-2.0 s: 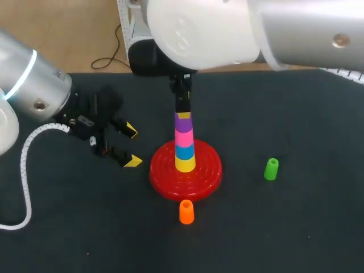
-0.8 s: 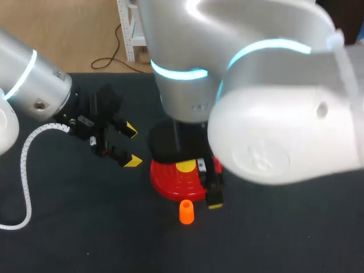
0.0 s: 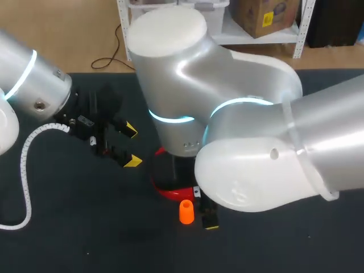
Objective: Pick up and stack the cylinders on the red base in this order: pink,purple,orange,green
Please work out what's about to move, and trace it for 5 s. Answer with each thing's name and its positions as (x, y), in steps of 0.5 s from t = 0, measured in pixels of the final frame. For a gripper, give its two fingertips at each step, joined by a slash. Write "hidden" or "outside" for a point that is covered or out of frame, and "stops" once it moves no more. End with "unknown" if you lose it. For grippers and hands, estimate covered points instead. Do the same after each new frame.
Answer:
orange cylinder: (187, 212) (187, 212) (187, 212) (187, 212) (187, 212) (187, 212) (187, 212) (187, 212) (187, 212) (180, 185) (170, 141)
robot's right gripper: (213, 224)/(206, 189) (203, 222)/(198, 187) (201, 222)/(197, 187) (201, 222)/(197, 187) (197, 222)/(193, 187) (194, 224)/(192, 188) (192, 218)/(191, 191) (190, 214)/(189, 196) (189, 211)/(188, 201) (187, 193)/(187, 182) (178, 146)/(178, 135)

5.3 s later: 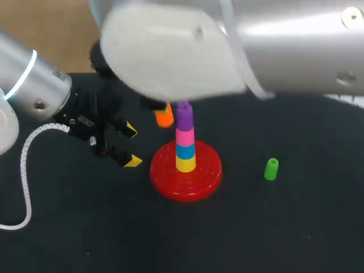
orange cylinder: (163, 114) (170, 106) (177, 99) (179, 95) (179, 96) (181, 99) (182, 97) (183, 97) (183, 99) stops
robot's right gripper: (164, 110)/(166, 99) (166, 88)/(169, 77) (181, 93)/(184, 82) (178, 92)/(181, 82) (179, 93)/(181, 83) (179, 96)/(181, 86) (181, 94)/(184, 85) (184, 94)/(187, 85) (186, 101)/(189, 92) (190, 100)/(197, 82) (235, 120)/(249, 86)

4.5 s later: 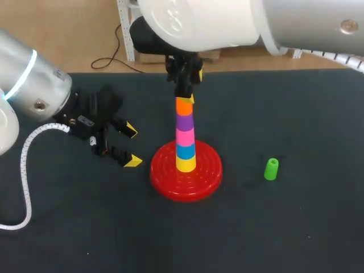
green cylinder: (271, 169) (271, 169) (271, 169) (271, 169) (271, 169) (271, 169) (271, 169) (271, 169) (271, 169) (271, 169) (274, 160)
robot's right gripper: (190, 100)/(197, 82) (235, 120)/(249, 86) (281, 165)/(293, 134) (280, 168)/(293, 140) (281, 167)/(294, 140) (278, 161)/(293, 136) (272, 169)/(288, 145) (267, 170)/(285, 148) (269, 167)/(279, 155) (270, 168)/(278, 158) (273, 163)/(277, 157)

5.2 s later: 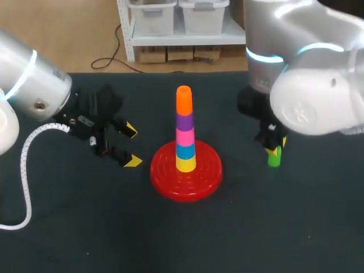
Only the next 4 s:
green cylinder: (275, 156) (255, 109) (235, 61) (217, 66) (199, 71) (181, 76) (179, 74) (181, 81) (184, 82)
robot's right gripper: (274, 151)/(279, 145) (276, 92)/(281, 86) (233, 55)/(238, 48) (191, 57)/(195, 49) (184, 62)/(188, 54) (180, 71)/(183, 63) (178, 69)/(181, 61) (179, 75)/(182, 67) (183, 80)/(187, 72)

